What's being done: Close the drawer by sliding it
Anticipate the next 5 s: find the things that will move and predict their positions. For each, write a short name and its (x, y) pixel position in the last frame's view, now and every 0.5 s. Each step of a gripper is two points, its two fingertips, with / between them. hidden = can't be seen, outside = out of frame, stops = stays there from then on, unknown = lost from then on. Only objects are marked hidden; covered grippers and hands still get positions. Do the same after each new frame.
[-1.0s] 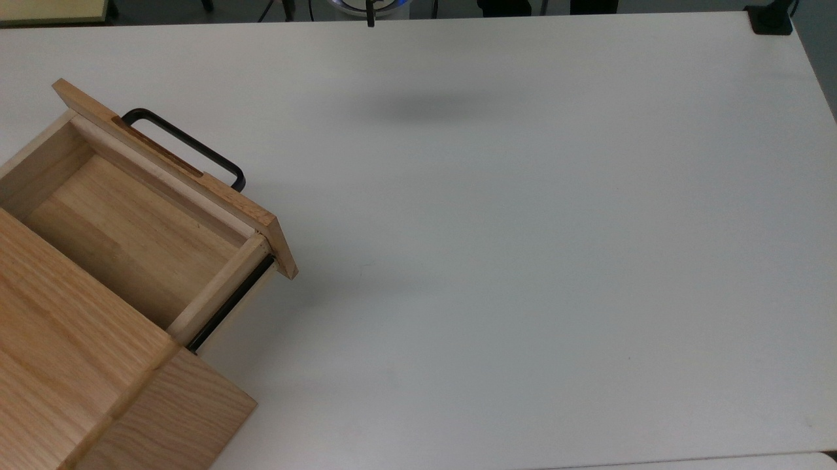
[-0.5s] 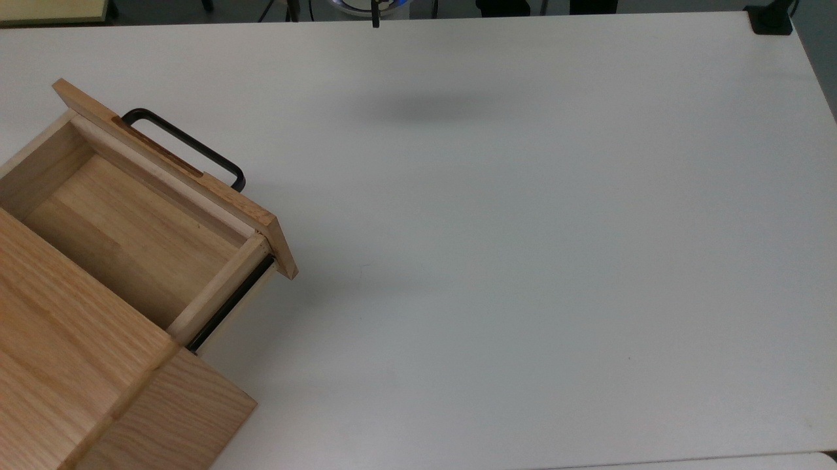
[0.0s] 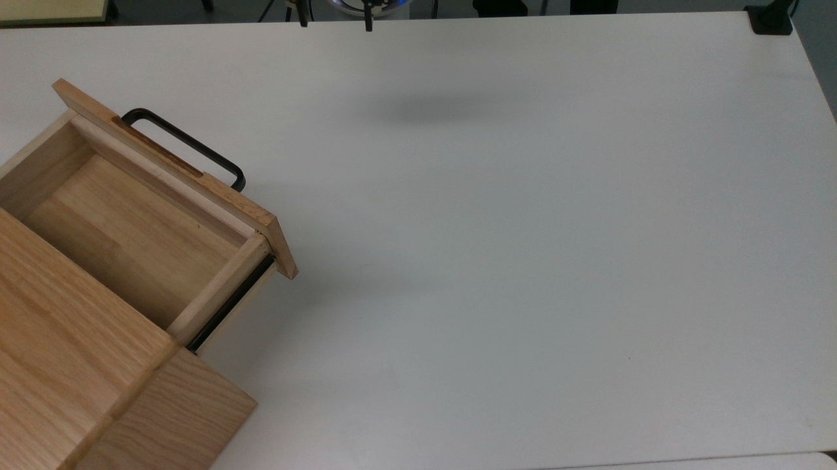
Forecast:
wooden drawer with black handle: (133, 225) (133, 225) (133, 225) (133, 225) (131, 227) (114, 244) (69, 291) (39, 320) stops
gripper: (308, 24)/(369, 28) (339, 34)/(342, 34) (333, 66)/(336, 67) (297, 128)/(299, 129) (245, 156)/(247, 158) (211, 194)/(213, 195) (162, 230)/(163, 231) (127, 261)/(129, 262) (143, 252)/(145, 253) (279, 179)/(281, 180) (357, 56)/(360, 57)

